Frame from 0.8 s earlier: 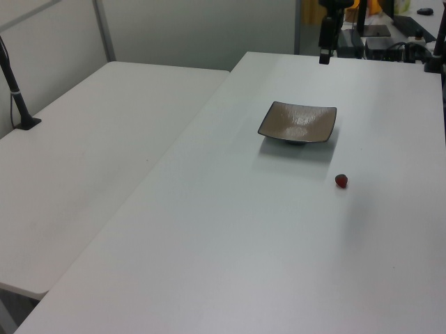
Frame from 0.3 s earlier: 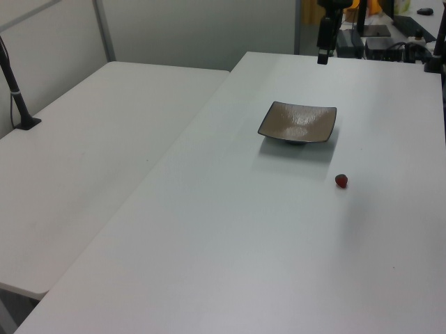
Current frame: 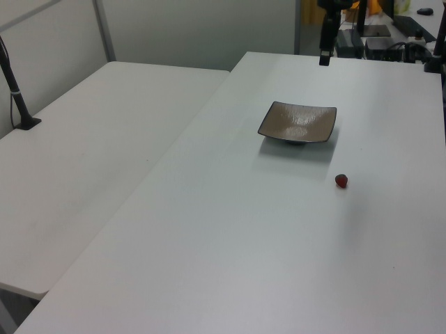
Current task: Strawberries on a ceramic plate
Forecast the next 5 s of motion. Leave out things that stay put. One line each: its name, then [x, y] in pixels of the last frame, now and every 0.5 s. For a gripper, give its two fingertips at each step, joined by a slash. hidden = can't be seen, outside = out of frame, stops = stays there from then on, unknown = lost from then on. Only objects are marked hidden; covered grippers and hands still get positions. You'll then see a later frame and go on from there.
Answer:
red strawberry: [341, 181] [341, 181] [341, 181] [341, 181] [341, 181] [341, 181] [341, 181] [341, 181] [342, 181] [342, 182] [340, 162]
gripper: [329, 51]/[324, 65] [324, 59]/[335, 73] [324, 76]/[346, 87] [334, 100]/[358, 110] [341, 127]/[367, 136] [336, 151]/[362, 164] [335, 161]/[360, 174] [337, 171]/[356, 181] [336, 177]/[350, 185] [336, 180]/[346, 186] [335, 167]/[345, 173]

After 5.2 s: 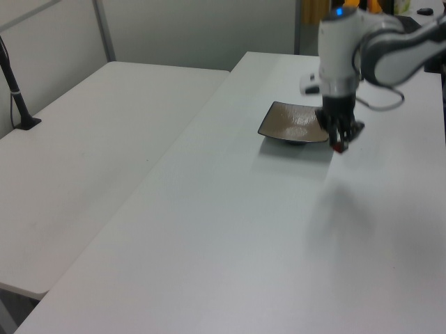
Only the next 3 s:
red strawberry: [338, 146] [326, 92] [310, 94] [294, 114] [290, 125] [289, 129] [289, 129]
gripper: [334, 146]/[344, 151] [323, 90]/[331, 95] [307, 93]/[313, 98] [293, 113]/[297, 118] [289, 122]/[294, 128] [289, 96]/[297, 112] [325, 53]/[326, 68]

